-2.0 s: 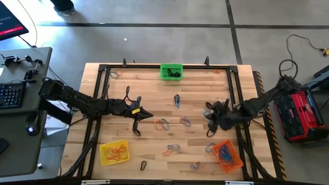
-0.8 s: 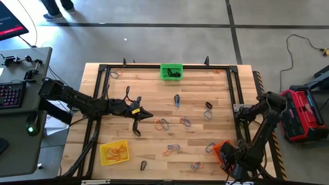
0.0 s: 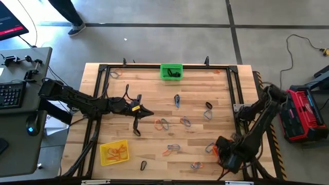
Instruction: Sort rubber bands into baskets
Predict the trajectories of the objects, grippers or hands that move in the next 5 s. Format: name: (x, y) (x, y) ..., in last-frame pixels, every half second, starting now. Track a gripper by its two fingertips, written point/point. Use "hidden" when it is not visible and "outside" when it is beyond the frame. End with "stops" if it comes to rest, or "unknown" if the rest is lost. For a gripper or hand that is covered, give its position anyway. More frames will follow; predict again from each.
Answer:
robot's right gripper: (222, 154)/(225, 150) (212, 120)/(215, 117) (207, 102)/(210, 99) (207, 104)/(212, 99) (207, 105)/(211, 101) (206, 105)/(208, 102) (201, 100)/(201, 100) (204, 100)/(205, 98) (208, 107)/(210, 103) (201, 103)/(201, 103) (178, 81)/(178, 81)

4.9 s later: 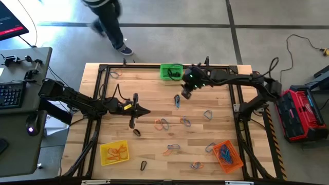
robot's left gripper: (151, 112)/(151, 112) (151, 111)/(151, 111) (151, 112)/(151, 112) (151, 112)/(151, 112) (151, 113)/(151, 113) (151, 118)/(151, 118) (152, 125)/(152, 126) (157, 126)/(156, 129) (158, 126)/(157, 129) (152, 131)/(152, 131) (131, 139)/(131, 139)
robot's right gripper: (183, 87)/(183, 87) (172, 71)/(172, 71) (173, 72)/(173, 72) (170, 73)/(172, 69) (162, 77)/(162, 77) (171, 91)/(171, 91) (179, 104)/(179, 104) (180, 107)/(180, 107) stops

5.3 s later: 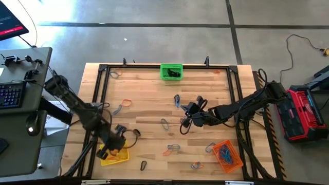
blue rubber band: (117, 110) (117, 110) (117, 110) (117, 110) hidden hidden (117, 110) hidden hidden (153, 125) (162, 125)
robot's left gripper: (119, 149)/(119, 149) (116, 154)/(116, 154) (114, 153)/(114, 154) (118, 141)/(118, 145) (124, 120)/(124, 120) (120, 110)/(121, 112) (116, 108)/(118, 112) (116, 111)/(117, 113) (130, 119)/(130, 119) (153, 125)/(153, 125) (162, 125)/(162, 125)
robot's right gripper: (181, 106)/(181, 106) (181, 106)/(181, 106) (181, 106)/(181, 106) (181, 106)/(181, 106) (181, 106)/(181, 106) (181, 106)/(181, 106) (181, 106)/(181, 106) (181, 106)/(181, 106) (177, 112)/(178, 111) (168, 123)/(169, 118) (166, 125)/(167, 119)

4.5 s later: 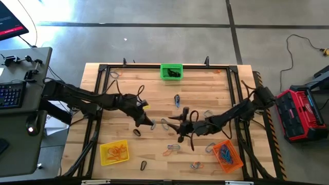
blue rubber band: (153, 125) (162, 125) (164, 124) (169, 123) hidden hidden hidden hidden hidden hidden hidden
robot's left gripper: (153, 125)/(153, 125) (162, 125)/(162, 125) (164, 125)/(164, 125) (164, 124)/(163, 126) (164, 115)/(163, 119) (155, 102)/(155, 106) (144, 96)/(145, 100) (130, 82)/(132, 84) (125, 76)/(127, 78) (121, 72)/(124, 76) (118, 73)/(121, 77)
robot's right gripper: (168, 123)/(169, 118) (166, 125)/(167, 119) (164, 122)/(165, 121) (169, 119)/(169, 119) (192, 131)/(192, 131) (219, 149)/(219, 149) (226, 153)/(226, 153) (222, 151)/(226, 147) (216, 148)/(219, 143) (214, 147)/(218, 141) (214, 146)/(217, 141)

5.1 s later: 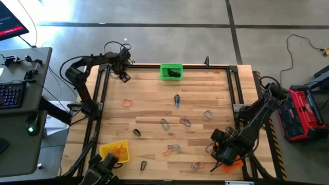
orange rubber band: hidden hidden hidden hidden hidden (131, 113) (125, 129) hidden hidden hidden (115, 153)
gray rubber band: (114, 75) (114, 75) hidden hidden (123, 90) hidden (123, 91) stops
robot's left gripper: (118, 73)/(121, 77) (120, 74)/(121, 75) (119, 73)/(119, 73) (122, 75)/(122, 75) (137, 85)/(137, 85) (134, 114)/(134, 114) (119, 140)/(119, 140) (114, 155)/(114, 155) (112, 156)/(112, 158) (115, 150)/(114, 156) (132, 135)/(130, 141)
robot's right gripper: (214, 146)/(217, 141) (214, 146)/(217, 141) (214, 146)/(217, 141) (213, 146)/(216, 140) (211, 144)/(215, 138) (209, 143)/(212, 137) (204, 136)/(207, 131) (199, 128)/(199, 127) (195, 122)/(195, 122) (194, 122)/(194, 122) (192, 123)/(192, 123)

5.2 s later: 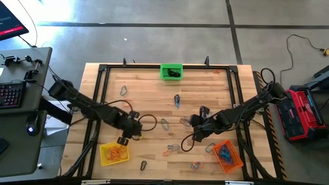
robot's left gripper: (136, 129)/(134, 134) (139, 128)/(136, 134) (137, 130)/(134, 134) (140, 125)/(140, 125) (150, 98)/(150, 98) (160, 76)/(160, 76) (164, 74)/(164, 74) (164, 74)/(164, 74) (163, 71)/(163, 74) (164, 69)/(165, 73) (173, 69)/(173, 70)

